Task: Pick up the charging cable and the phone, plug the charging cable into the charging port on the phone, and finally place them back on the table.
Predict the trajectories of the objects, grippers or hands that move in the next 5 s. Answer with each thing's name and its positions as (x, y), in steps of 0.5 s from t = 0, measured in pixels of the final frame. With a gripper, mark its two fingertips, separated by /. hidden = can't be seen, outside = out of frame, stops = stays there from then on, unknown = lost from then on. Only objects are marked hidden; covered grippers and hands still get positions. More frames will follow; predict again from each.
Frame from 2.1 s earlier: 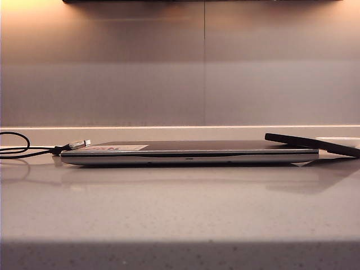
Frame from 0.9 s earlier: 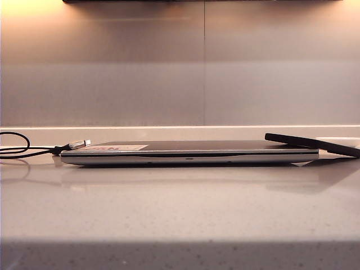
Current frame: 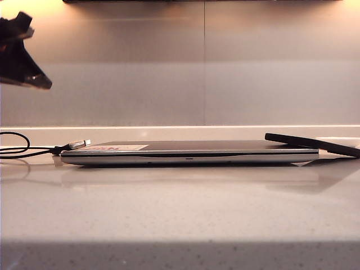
black charging cable: (40, 150) (40, 150) (40, 150) (40, 150) (40, 150) (40, 150) (40, 150) (38, 125) (36, 85) (33, 62) (37, 66)
robot's left gripper: (49, 85)/(51, 85) (29, 111)/(51, 126) (32, 122)/(52, 138) (43, 148)/(60, 165) (52, 153)/(59, 164) (53, 152)/(59, 164) (61, 156)/(64, 163) (66, 149)/(68, 150) (71, 70)/(73, 70) (75, 56)/(78, 55) (82, 59)/(85, 58)
robot's right gripper: outside outside outside outside outside outside outside outside outside outside (350, 43)/(351, 43)

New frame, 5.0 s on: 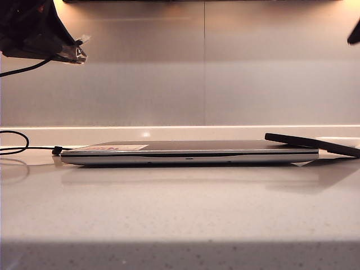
black phone: (314, 145) (314, 145) (314, 145) (314, 145) (313, 144) (311, 144) (301, 142) (297, 142) (293, 141) (287, 137) (289, 137)
robot's right gripper: (350, 41)/(351, 41) (332, 100)/outside (317, 118)/(349, 144) (328, 132)/outside (324, 130)/(352, 165) (318, 127)/(343, 161) (307, 129)/(329, 160) (305, 129)/(328, 162) (311, 137)/(322, 154) (316, 144)/(317, 147) (319, 136)/(320, 138)

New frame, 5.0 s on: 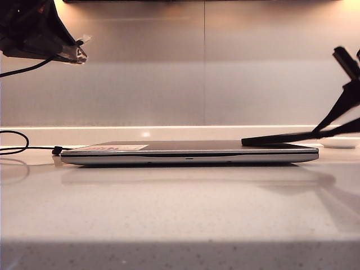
black charging cable: (37, 66) (37, 66) (37, 66) (37, 66) (37, 66) (37, 66) (37, 66) (38, 67) (40, 71) (56, 88) (78, 115)
black phone: (289, 138) (295, 108) (338, 98) (352, 105) (353, 117) (353, 129) (353, 134) (352, 131) (345, 113) (284, 78) (225, 60)
robot's left gripper: (82, 59)/(85, 58) (82, 59)/(85, 58) (82, 59)/(85, 58) (82, 59)/(85, 58) (82, 59)/(85, 58) (82, 59)/(85, 58) (82, 59)/(85, 58) (82, 59)/(85, 58) (83, 65)/(86, 64) (117, 85)/(119, 83) (175, 106)/(178, 102)
robot's right gripper: (319, 137)/(320, 139) (319, 91)/(320, 93) (354, 71)/(357, 72) outside outside outside outside outside outside (267, 74)/(270, 76) (216, 58)/(218, 61)

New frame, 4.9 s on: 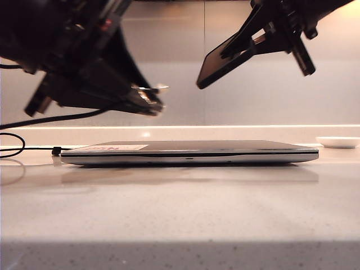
black charging cable: (76, 116) (86, 110) (90, 106) stops
black phone: (228, 59) (216, 68) (212, 68) (211, 67) (204, 66) (206, 68) (208, 71) (210, 74) (209, 70) stops
robot's left gripper: (157, 110)/(161, 107) (199, 98)/(202, 94) (202, 89)/(205, 85) (202, 89)/(205, 85) (202, 89)/(205, 85) (202, 89)/(205, 85) (202, 89)/(205, 84) (202, 88)/(205, 84) (201, 91)/(204, 87) stops
robot's right gripper: (220, 56)/(222, 59) (213, 69)/(215, 72) (212, 66)/(213, 70) (211, 66)/(213, 70) (207, 66)/(208, 69) (205, 68)/(206, 72) (207, 71)/(208, 75) (208, 73)/(209, 76) (207, 70)/(208, 74) stops

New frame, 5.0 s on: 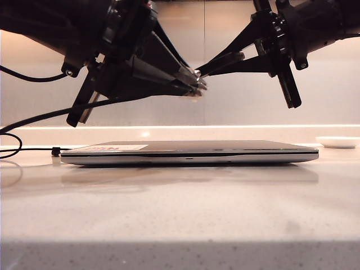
black charging cable: (90, 106) (90, 104) (90, 106) (90, 105) (90, 106) (91, 107) (91, 108) (98, 119) (123, 144) (155, 165) (155, 173)
black phone: (208, 70) (209, 77) (207, 81) (209, 83) (207, 81) (206, 78) (207, 79) (219, 78) (273, 85) (337, 95) (335, 131)
robot's left gripper: (201, 91)/(204, 87) (201, 93)/(204, 89) (200, 96)/(203, 92) (201, 95)/(204, 91) (201, 95)/(204, 91) (202, 94)/(205, 90) (203, 94)/(206, 90) (197, 91)/(212, 69) (173, 22)/(175, 18) (91, 58)/(93, 56) (89, 49)/(91, 47)
robot's right gripper: (205, 68)/(207, 72) (206, 76)/(207, 79) (205, 81)/(207, 84) (206, 82)/(207, 86) (204, 81)/(205, 84) (202, 78)/(203, 81) (203, 82)/(205, 86) (206, 80)/(208, 83) (267, 83)/(269, 86) (342, 93)/(345, 96) (331, 132)/(333, 134)

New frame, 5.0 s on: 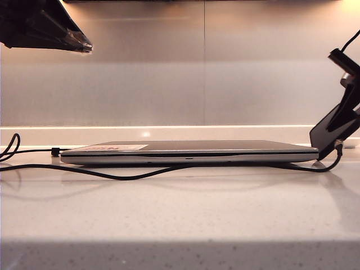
black phone: (335, 130) (334, 137) (333, 140) (338, 150) (340, 154) stops
robot's left gripper: (89, 49)/(91, 47) (89, 49)/(91, 47) (89, 49)/(91, 47) (84, 35)/(86, 33) (64, 70)/(66, 68) (37, 79)/(39, 78) (37, 62)/(39, 61) outside outside outside outside
robot's right gripper: (331, 132)/(334, 134) (325, 130)/(342, 142) (340, 111)/(358, 122) (352, 46)/(353, 46) outside outside stops

